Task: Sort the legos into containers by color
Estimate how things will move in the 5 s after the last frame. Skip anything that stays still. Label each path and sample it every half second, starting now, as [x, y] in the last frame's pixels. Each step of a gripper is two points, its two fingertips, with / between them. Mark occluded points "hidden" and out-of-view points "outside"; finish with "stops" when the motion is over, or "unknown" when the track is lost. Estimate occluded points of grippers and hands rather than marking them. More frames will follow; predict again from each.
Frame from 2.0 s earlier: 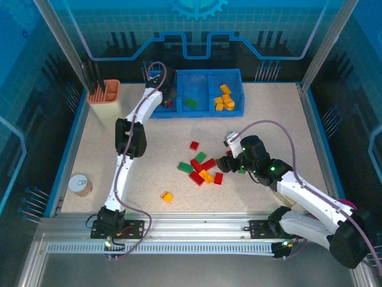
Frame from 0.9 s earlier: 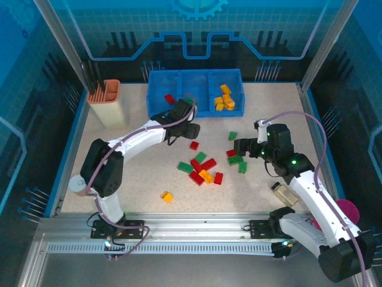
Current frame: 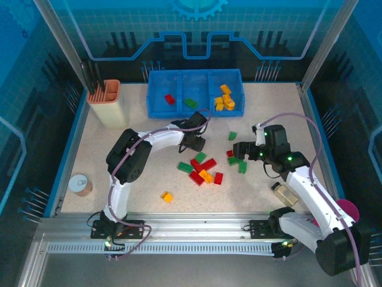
small green brick: [233, 136] [233, 136] hidden hidden [232, 136] [232, 136] hidden hidden hidden hidden [201, 109]
robot's left gripper: [191, 142]/[199, 145] [192, 142]/[197, 144] [179, 116]/[185, 117] [165, 83]/[171, 83] [164, 89]/[171, 89] [163, 89]/[171, 89] [161, 85]/[172, 85] [136, 95]/[155, 94] [113, 124]/[139, 125] [112, 134]/[137, 137] [111, 136]/[137, 140]
robot's right gripper: [236, 147]/[256, 146] [236, 145]/[255, 147] [230, 139]/[248, 141] [226, 133]/[243, 135] [224, 132]/[241, 134] [224, 134]/[238, 135] [228, 134]/[234, 135] [216, 118]/[222, 116] [191, 91]/[196, 89] [189, 103]/[194, 100] [188, 103]/[196, 98]

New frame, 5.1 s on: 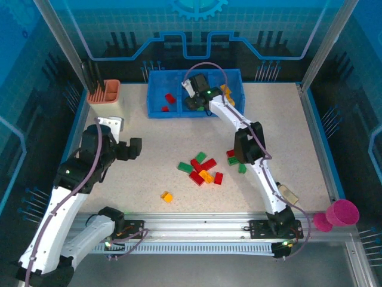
green curved brick: [242, 167] [242, 167] [242, 167] [242, 167] hidden hidden hidden hidden hidden [190, 100] [190, 100]
robot's left gripper: [111, 136]/[136, 140] [111, 136]/[136, 139] [118, 134]/[142, 138] stops
robot's right gripper: [189, 104]/[197, 98] [219, 118]/[235, 113] [233, 158]/[250, 160] [236, 165]/[251, 167] [240, 169]/[246, 169] [224, 126]/[230, 124] [192, 98]/[197, 95] [188, 104]/[193, 100] [189, 104]/[197, 97] [207, 111]/[226, 102] [224, 153]/[244, 149]

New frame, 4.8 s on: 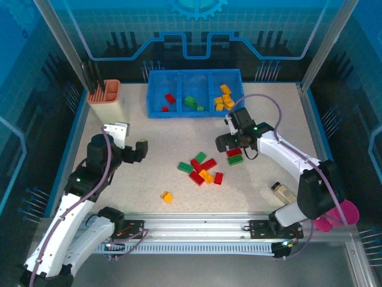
long green brick: [235, 160] [235, 160] [235, 160] hidden hidden hidden hidden hidden [199, 92] stops
robot's left gripper: [119, 136]/[143, 141] [119, 136]/[143, 141] [119, 136]/[143, 141] [119, 136]/[143, 141] [118, 136]/[143, 141] [124, 136]/[148, 142] [125, 134]/[149, 141] [121, 133]/[146, 140] [146, 127]/[167, 137] [212, 135]/[223, 151] [232, 148]/[241, 164]
robot's right gripper: [221, 144]/[241, 139] [225, 159]/[245, 156] [228, 163]/[241, 160] [221, 149]/[233, 145] [186, 102]/[195, 94] [189, 93]/[197, 84] [192, 94]/[198, 84] [191, 95]/[200, 81] [198, 80]/[215, 64] [232, 133]/[253, 128] [243, 142]/[265, 142]

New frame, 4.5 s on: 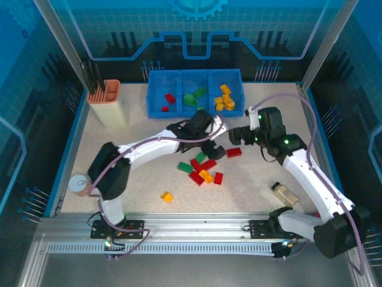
long red brick: [234, 152] [234, 153] [234, 154] [230, 154] [223, 153] hidden hidden hidden hidden [161, 97] [161, 97]
robot's left gripper: [211, 134]/[223, 151] [232, 148]/[241, 165] [237, 148]/[243, 158] [237, 150]/[240, 155] [228, 150]/[232, 155] [203, 107]/[209, 110] [162, 78]/[168, 78] [162, 86]/[168, 87] [157, 85]/[163, 86] [155, 83]/[165, 85] [148, 77]/[161, 78]
robot's right gripper: [232, 132]/[253, 127] [243, 142]/[264, 142] [258, 138]/[279, 141] [252, 142]/[271, 143] [245, 146]/[262, 144] [245, 141]/[262, 141] [240, 135]/[256, 136] [234, 130]/[249, 131] [229, 131]/[243, 132] [229, 130]/[243, 130] [232, 130]/[247, 128]

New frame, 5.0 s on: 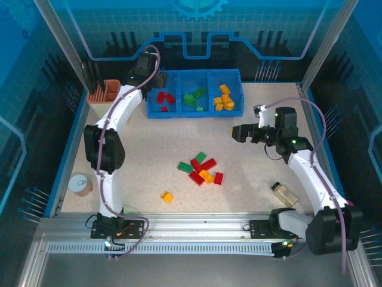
robot's left gripper: [148, 76]/[161, 78] [174, 104]/[190, 107] [209, 159]/[226, 165] [212, 174]/[227, 179] [217, 176]/[226, 179] [214, 173]/[220, 175] [179, 119]/[185, 119] [153, 87]/[159, 86] [155, 74]/[160, 73] [158, 84]/[164, 83] [157, 85]/[166, 84]
robot's right gripper: [232, 130]/[246, 128] [241, 138]/[258, 136] [252, 142]/[271, 141] [252, 146]/[272, 146] [252, 146]/[272, 146] [253, 146]/[274, 145] [252, 147]/[272, 147] [240, 145]/[258, 145] [230, 145]/[247, 143] stops

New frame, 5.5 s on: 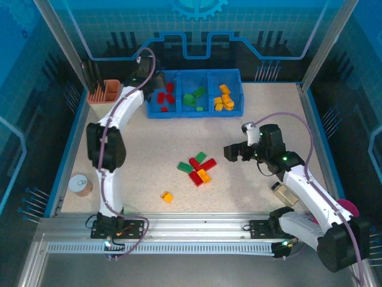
long red brick: [196, 179] [196, 179] [196, 179] [195, 181] [194, 184] stops
robot's left gripper: [147, 82]/[159, 79] [136, 112]/[152, 108] [120, 127]/[139, 123] [117, 134]/[137, 131] [117, 136]/[138, 135] [119, 138]/[140, 137] [120, 138]/[140, 137] [120, 138]/[140, 137] [123, 137]/[143, 135] [125, 139]/[145, 136] [126, 147]/[145, 142]
robot's right gripper: [225, 148]/[242, 144] [213, 163]/[230, 159] [195, 172]/[210, 166] [199, 176]/[210, 172] [198, 179]/[211, 175] [195, 184]/[208, 179] [194, 177]/[205, 175] [198, 177]/[206, 174] [208, 174]/[214, 171] [233, 121]/[238, 120] [224, 90]/[229, 88]

